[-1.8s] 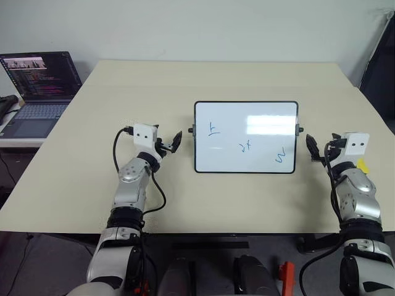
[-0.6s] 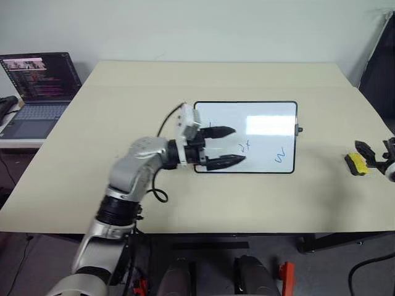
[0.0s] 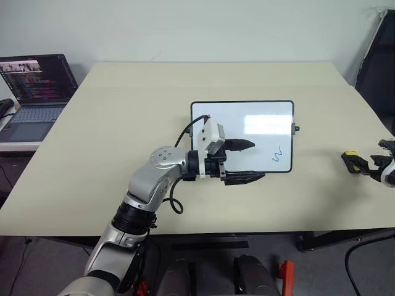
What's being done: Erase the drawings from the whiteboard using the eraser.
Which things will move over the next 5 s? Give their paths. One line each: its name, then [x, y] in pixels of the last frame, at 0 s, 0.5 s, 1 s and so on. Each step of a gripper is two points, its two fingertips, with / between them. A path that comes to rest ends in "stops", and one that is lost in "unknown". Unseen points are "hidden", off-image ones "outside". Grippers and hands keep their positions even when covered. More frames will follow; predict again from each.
yellow and black eraser: [355, 163] [355, 163] [354, 161] [319, 130] [236, 111] [216, 117] [216, 117] [215, 121] [249, 108] [301, 123] [327, 149]
left gripper: [266, 174]/[256, 145] [265, 175]/[254, 146] [259, 174]/[249, 145] [224, 162]/[213, 135] [186, 154]/[172, 130] [189, 156]/[175, 131] [190, 157]/[176, 132] [193, 158]/[178, 133] [195, 154]/[182, 129] [191, 154]/[181, 128] [187, 157]/[178, 131]
right gripper: [346, 155]/[370, 156] [345, 158]/[363, 158] [345, 159]/[358, 158] [312, 133]/[325, 127] [230, 117]/[240, 106] [211, 122]/[220, 112] [212, 122]/[221, 112] [211, 126]/[220, 116] [244, 113]/[254, 102] [294, 130]/[304, 117] [321, 157]/[330, 142]

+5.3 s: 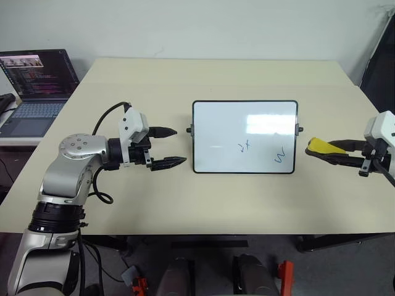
yellow and black eraser: [325, 149] [269, 125] [254, 131] [240, 159] [269, 138] [324, 144] [331, 161] [329, 173] [329, 167] [321, 143] [298, 151]
left gripper: [187, 158]/[178, 133] [197, 166]/[188, 140] [200, 169]/[191, 143] [198, 171]/[189, 144] [195, 164]/[186, 137] [188, 157]/[178, 129] [186, 160]/[178, 133] [186, 161]/[177, 134] [187, 162]/[179, 136] stops
right gripper: [320, 157]/[328, 142] [262, 131]/[272, 120] [248, 135]/[256, 126] [236, 164]/[241, 154] [262, 144]/[271, 132] [315, 152]/[326, 139] [323, 169]/[333, 156] [321, 180]/[332, 168] [321, 174]/[332, 162] [314, 151]/[325, 139] [292, 157]/[302, 147]

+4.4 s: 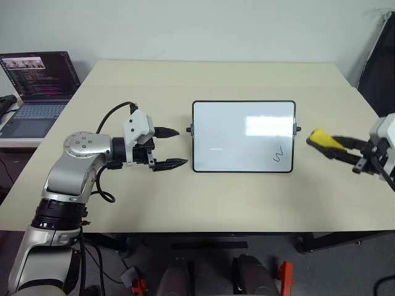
yellow and black eraser: [325, 141] [302, 149] [279, 157] [281, 148] [279, 161] [293, 170] [323, 167] [352, 165] [352, 165] [354, 166] [358, 167]
left gripper: [188, 160]/[180, 133] [189, 161]/[181, 134] [190, 161]/[183, 135] [191, 161]/[184, 134] [191, 161]/[184, 134] [203, 165]/[197, 137] [222, 173]/[216, 143] [242, 180]/[236, 149] [231, 168]/[222, 139] [194, 122]/[173, 103] [185, 138]/[163, 127]
right gripper: [318, 149]/[330, 137] [297, 156]/[307, 145] [275, 162]/[284, 153] [276, 152]/[285, 143] [275, 166]/[283, 157] [288, 173]/[296, 166] [317, 170]/[327, 165] [347, 166]/[359, 164] [344, 158]/[365, 157] [330, 132]/[356, 130] [307, 141]/[331, 142]

